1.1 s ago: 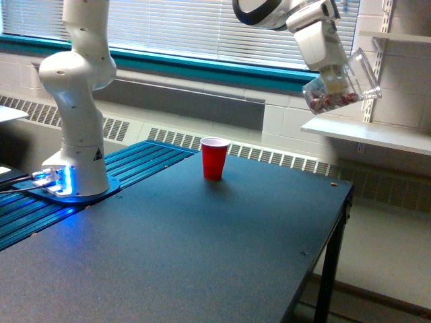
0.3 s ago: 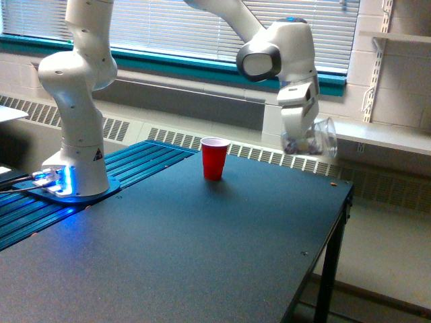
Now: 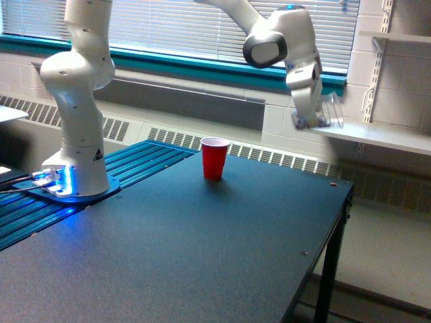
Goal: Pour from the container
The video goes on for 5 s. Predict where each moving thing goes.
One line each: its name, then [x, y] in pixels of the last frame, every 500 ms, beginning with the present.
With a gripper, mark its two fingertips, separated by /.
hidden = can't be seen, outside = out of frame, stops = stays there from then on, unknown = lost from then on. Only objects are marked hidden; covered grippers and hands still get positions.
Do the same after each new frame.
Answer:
clear plastic cup: [318, 113] [303, 89] [283, 81] [264, 78] [241, 75] [228, 79] [221, 84] [217, 86] [217, 82] [217, 78] [218, 75]
wrapped candy: [323, 122] [308, 98] [288, 89] [269, 86] [245, 83] [233, 91] [231, 108] [237, 126] [252, 145] [268, 165] [274, 173]
wrapped candy: [318, 123] [303, 98] [284, 89] [265, 86] [241, 83] [230, 88] [228, 97] [228, 114] [234, 145] [240, 175] [242, 188]
wrapped candy: [312, 122] [297, 98] [278, 89] [259, 86] [236, 83] [225, 86] [222, 93] [220, 96] [221, 93] [222, 89] [226, 91]
wrapped candy: [307, 124] [293, 100] [274, 91] [255, 86] [232, 83] [221, 87] [217, 92] [215, 94] [217, 91] [219, 87] [222, 86]
wrapped candy: [305, 120] [291, 95] [273, 86] [254, 82] [231, 79] [219, 83] [215, 88] [213, 90] [213, 87] [214, 85] [218, 83]
wrapped candy: [302, 125] [288, 100] [269, 91] [250, 87] [228, 83] [215, 86] [211, 90] [209, 91] [210, 87] [211, 84] [213, 82]
wrapped candy: [298, 124] [284, 100] [266, 91] [247, 86] [224, 83] [212, 85] [207, 88] [205, 89] [206, 85] [207, 82] [209, 80]
wrapped candy: [300, 120] [287, 95] [269, 86] [250, 82] [227, 79] [215, 81] [210, 85] [208, 85] [208, 82] [209, 79] [210, 76]
wrapped candy: [296, 119] [283, 94] [265, 85] [246, 82] [224, 78] [211, 80] [206, 84] [203, 85] [203, 82] [203, 79] [205, 77]
gripper: [314, 120]/[315, 119] [300, 92]/[300, 91] [279, 88]/[279, 86] [262, 84]/[262, 82] [240, 79]/[240, 78] [226, 82]/[227, 81] [219, 86]/[220, 85] [211, 93]/[213, 92] [212, 92]/[214, 91] [211, 83]/[213, 82] [214, 75]/[216, 74]

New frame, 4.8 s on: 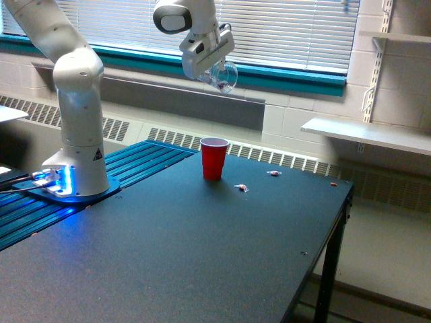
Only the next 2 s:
clear plastic cup: [218, 74] [216, 76] [212, 79] [207, 78] [203, 77]
red plastic cup: [213, 158] [213, 158] [207, 156] [195, 156] [189, 157]
wrapped candy: [224, 86] [239, 114] [292, 190] [315, 196] [329, 201]
wrapped candy: [221, 84] [224, 93] [225, 121] [221, 170] [218, 199]
wrapped candy: [216, 81] [220, 89] [227, 114] [246, 163] [258, 192]
wrapped candy: [213, 81] [216, 86] [226, 106] [247, 151] [259, 177]
wrapped candy: [209, 79] [211, 83] [218, 103] [224, 151] [228, 179]
wrapped candy: [210, 75] [211, 80] [217, 99] [236, 145] [247, 172]
wrapped candy: [205, 76] [205, 79] [209, 95] [216, 140] [220, 168]
gripper: [213, 77]/[215, 76] [211, 78]/[213, 77] [209, 81]/[211, 80] [207, 77]/[208, 76] [195, 79]/[197, 78]

